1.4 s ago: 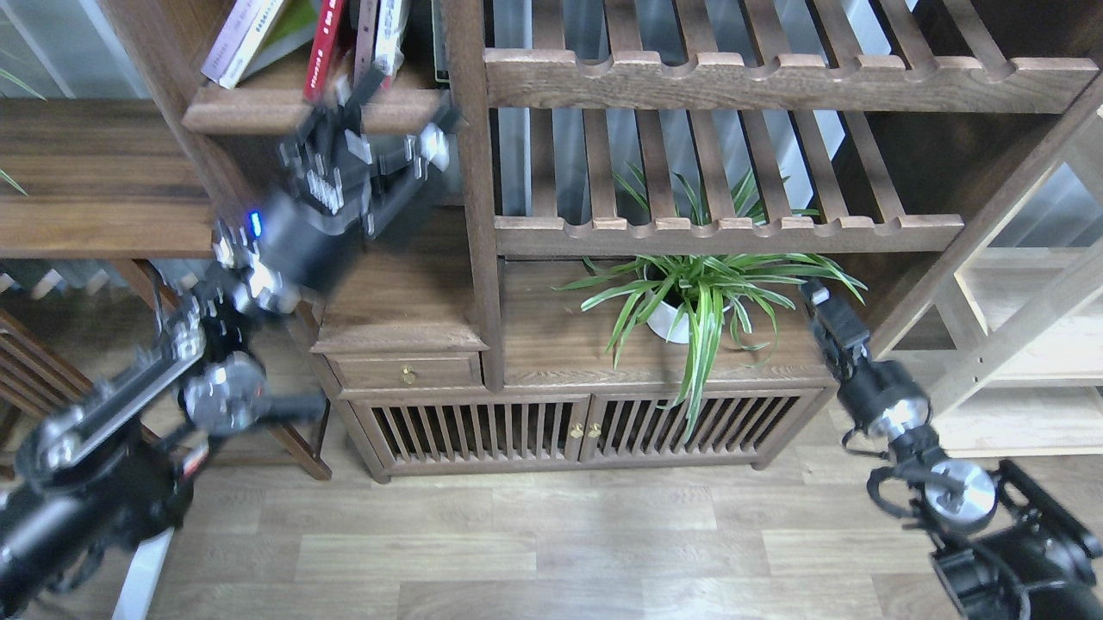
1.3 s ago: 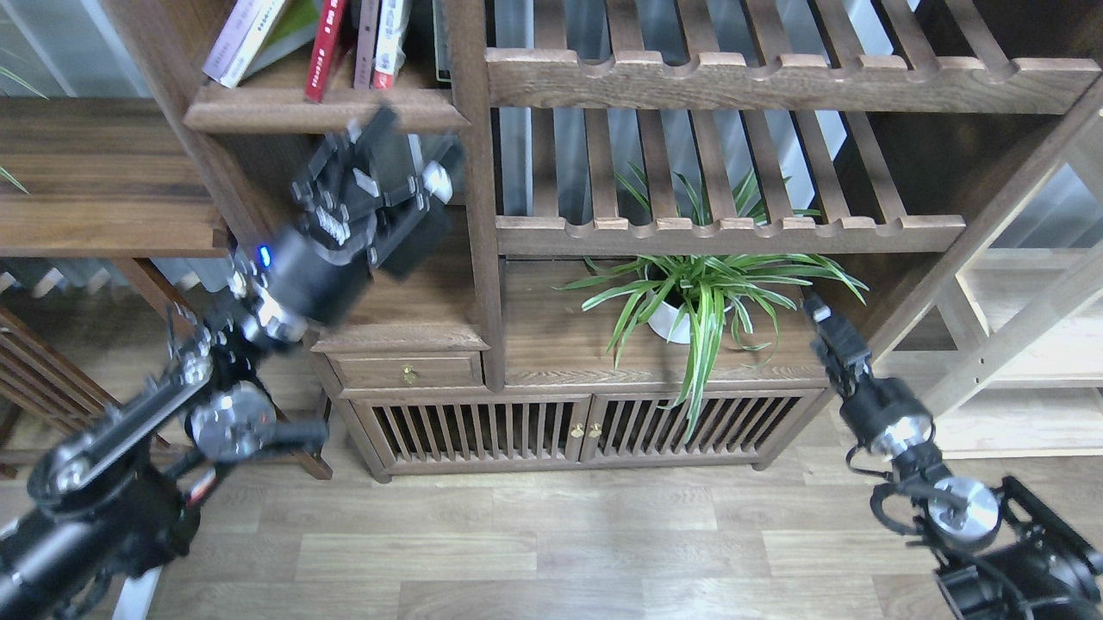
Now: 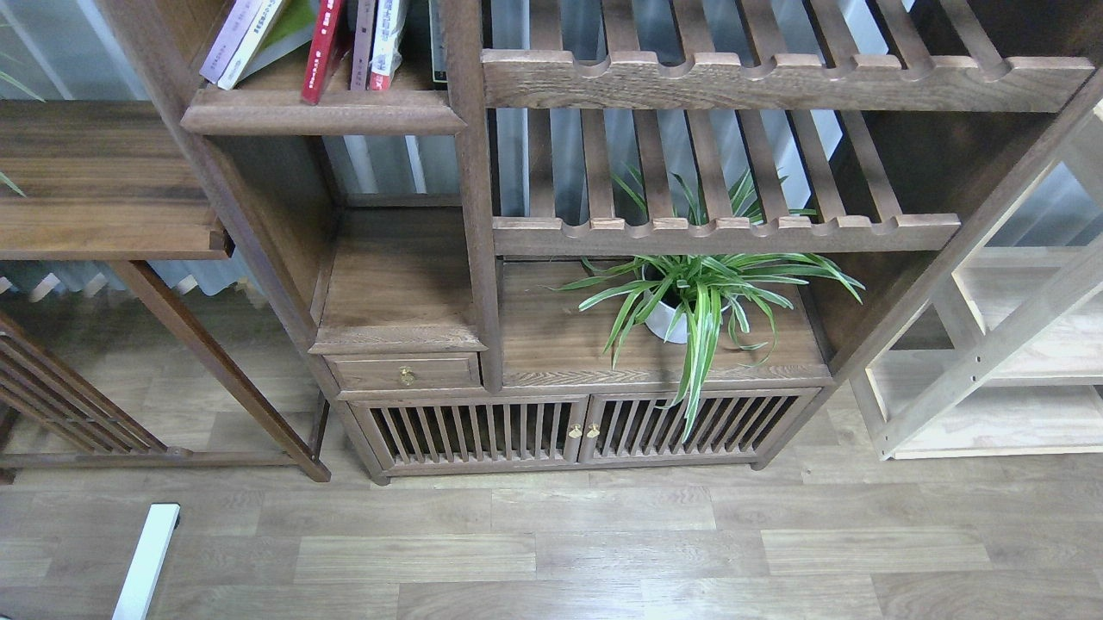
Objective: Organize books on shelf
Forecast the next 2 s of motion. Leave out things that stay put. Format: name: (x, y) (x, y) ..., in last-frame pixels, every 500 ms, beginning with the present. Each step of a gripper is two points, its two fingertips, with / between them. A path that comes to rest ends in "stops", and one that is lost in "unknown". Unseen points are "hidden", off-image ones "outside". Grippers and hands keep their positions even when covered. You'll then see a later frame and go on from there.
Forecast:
robot's left gripper: outside outside (365, 510)/(384, 568) (429, 292)/(458, 348) (497, 196)/(529, 260)
robot's right gripper: outside outside (829, 566)/(793, 617) (823, 387)/(785, 437) (817, 257)/(778, 313)

